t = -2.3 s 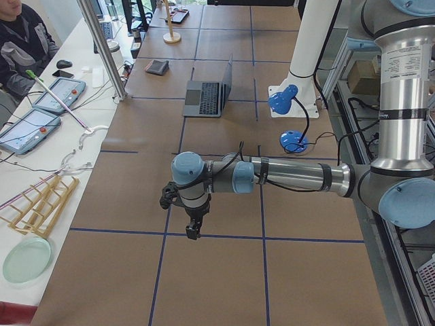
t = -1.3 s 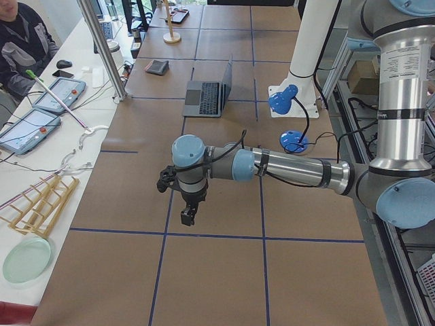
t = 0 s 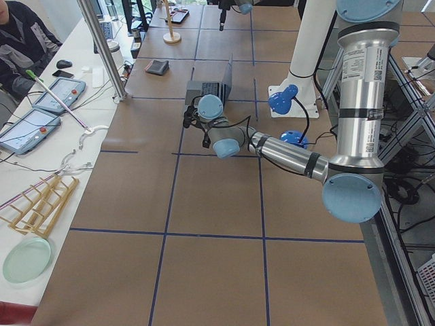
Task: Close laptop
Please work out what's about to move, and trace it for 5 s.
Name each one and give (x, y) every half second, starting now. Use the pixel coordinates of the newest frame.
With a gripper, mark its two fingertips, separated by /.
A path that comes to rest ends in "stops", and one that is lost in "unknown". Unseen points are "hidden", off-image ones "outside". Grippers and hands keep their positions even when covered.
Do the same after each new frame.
left gripper: (205, 148)/(207, 147) (220, 123)/(220, 122) (227, 109)/(228, 108) (230, 103)/(231, 101) (232, 98)/(232, 96) (232, 96)/(233, 94) (232, 95)/(232, 94) (231, 95)/(232, 93) (227, 93)/(228, 91) (220, 90)/(221, 89) (211, 89)/(212, 87)
right gripper: (220, 31)/(222, 31) (230, 38)/(232, 38) (237, 45)/(239, 45) (241, 51)/(243, 51) (240, 53)/(242, 53) (236, 53)/(238, 53) (234, 55)/(237, 55) (233, 57)/(235, 57) (228, 58)/(230, 59) (221, 59)/(223, 60) (213, 61)/(215, 62)

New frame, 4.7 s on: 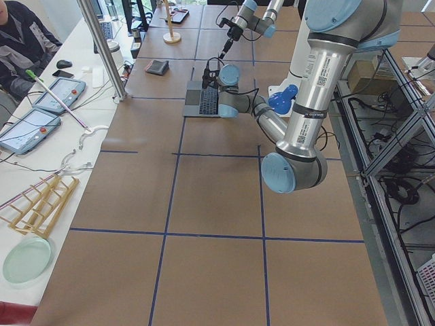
left gripper: (218, 90)/(219, 88) (206, 89)/(207, 88) (198, 96)/(198, 95) (189, 103)/(190, 102) (187, 106)/(187, 105) (184, 112)/(184, 111) (177, 139)/(175, 137) (170, 166)/(165, 162) (192, 215)/(192, 212) (200, 230)/(202, 227) (200, 230)/(202, 228)
right gripper: (219, 59)/(221, 60) (209, 63)/(211, 63) (202, 69)/(204, 69) (195, 75)/(197, 75) (192, 73)/(194, 74) (190, 68)/(192, 68) (196, 42)/(198, 42) (202, 16)/(204, 16) outside outside outside

